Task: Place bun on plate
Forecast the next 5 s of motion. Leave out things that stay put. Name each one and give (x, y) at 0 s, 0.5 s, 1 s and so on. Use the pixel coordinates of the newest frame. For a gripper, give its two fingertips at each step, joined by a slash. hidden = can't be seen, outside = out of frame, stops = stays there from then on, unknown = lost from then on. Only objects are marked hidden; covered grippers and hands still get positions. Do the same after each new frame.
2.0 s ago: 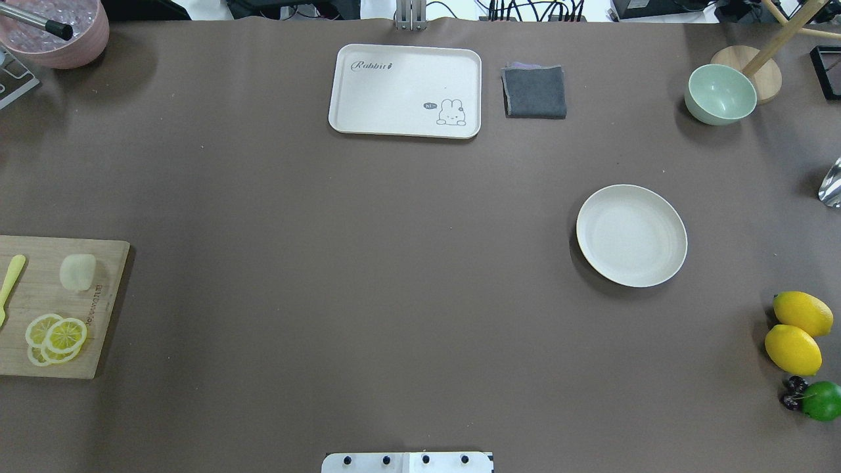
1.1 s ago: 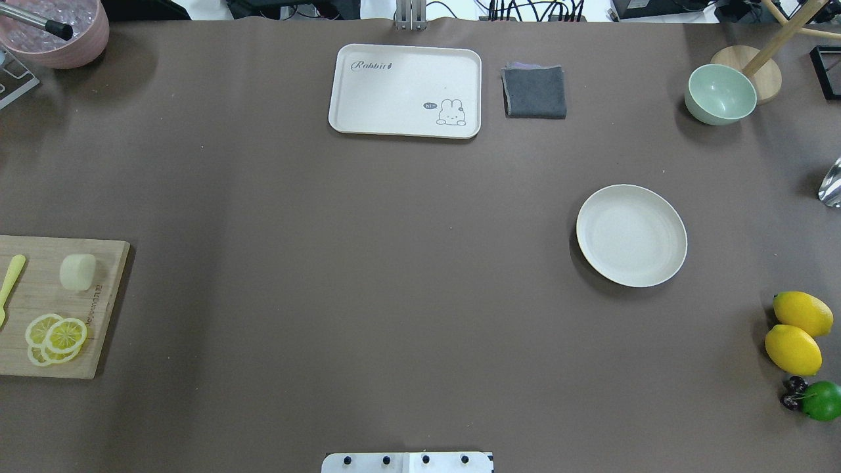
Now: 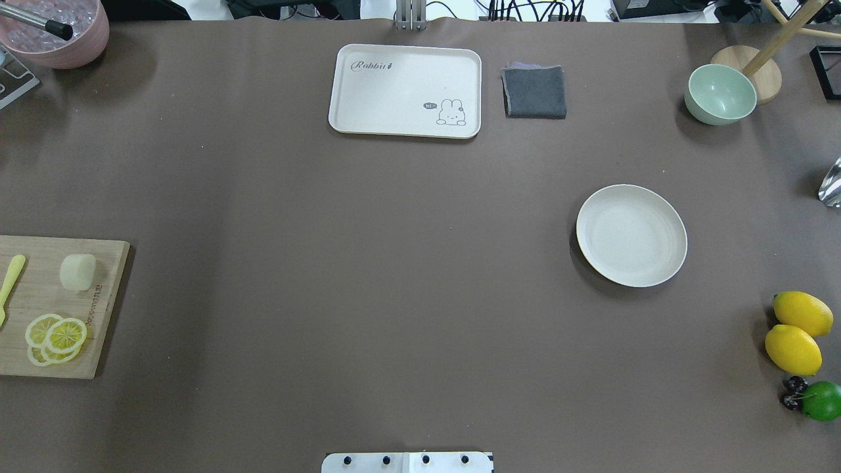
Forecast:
round white plate: (632, 235) (632, 235) (632, 235) (632, 235) (632, 235) (626, 236) (614, 239) (549, 251) (468, 266) (434, 271) (414, 272)
robot's left gripper: outside outside outside outside outside outside outside outside outside outside/(4, 228) (25, 253)/(75, 250)
robot's right gripper: outside outside (818, 244)/outside (713, 230)/(753, 225) (672, 241)/(708, 235) (663, 242)/(688, 239) (659, 238)/(664, 237) (615, 233)/(618, 233) (515, 267)/(518, 268) (471, 283)/(474, 283) (462, 280)/(465, 281)

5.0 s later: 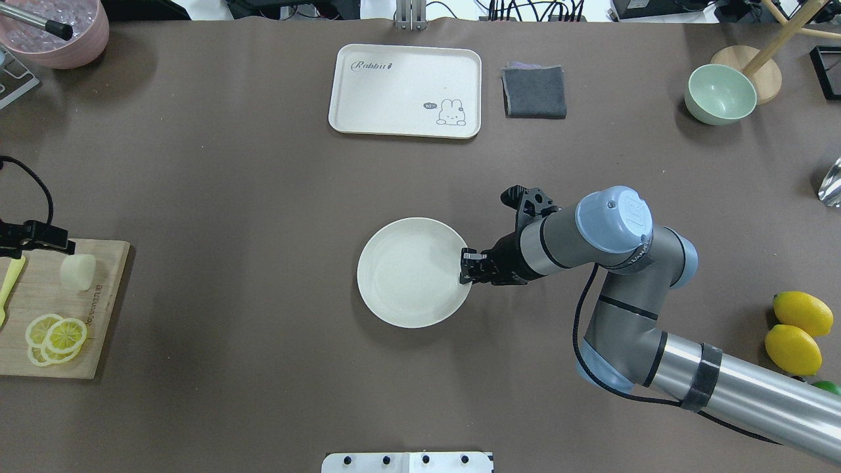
pale steamed bun: (79, 272) (79, 272) (78, 272) (76, 273) (72, 276) (134, 248) (220, 212) (336, 232) (395, 255) (413, 272) (415, 276)
robot's left gripper: (19, 252)/(70, 249) (50, 259)/(97, 257) (58, 262)/(99, 259) (60, 270)/(86, 268) (63, 274)/(75, 273) (97, 253)/(103, 253) (217, 207)/(224, 205) (338, 226)/(346, 224) (394, 248)/(403, 246) (403, 269)/(417, 266) (401, 273)/(424, 268)
robot's right gripper: (462, 280)/(465, 281) (458, 277)/(468, 280) (450, 257)/(486, 269) (450, 247)/(490, 261) (449, 241)/(489, 257) (502, 193)/(543, 215) (604, 171)/(642, 191) (713, 183)/(752, 191) (782, 182)/(826, 179) (806, 190)/outside (808, 192)/outside

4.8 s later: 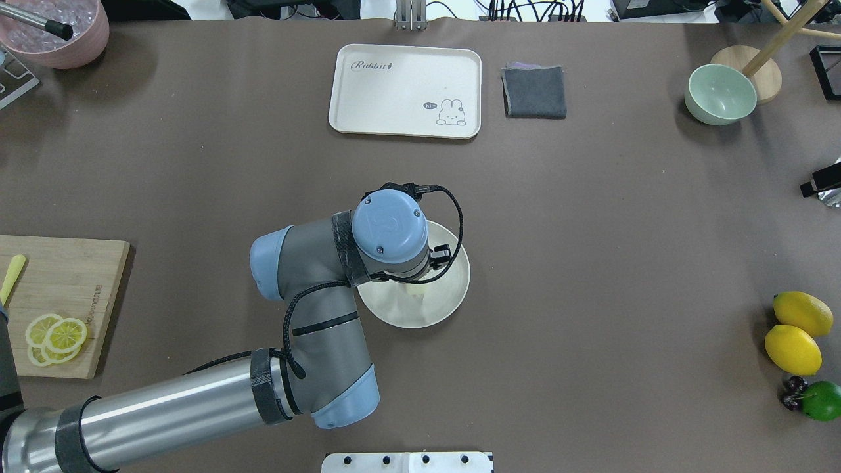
robot's left gripper: (402, 274)/(421, 270) (387, 260)/(427, 252) (269, 186)/(322, 188) (68, 102)/(122, 119) outside outside outside outside outside outside outside
robot's right gripper: (807, 192)/outside (811, 190)/outside (836, 189)/outside outside outside outside outside outside stops

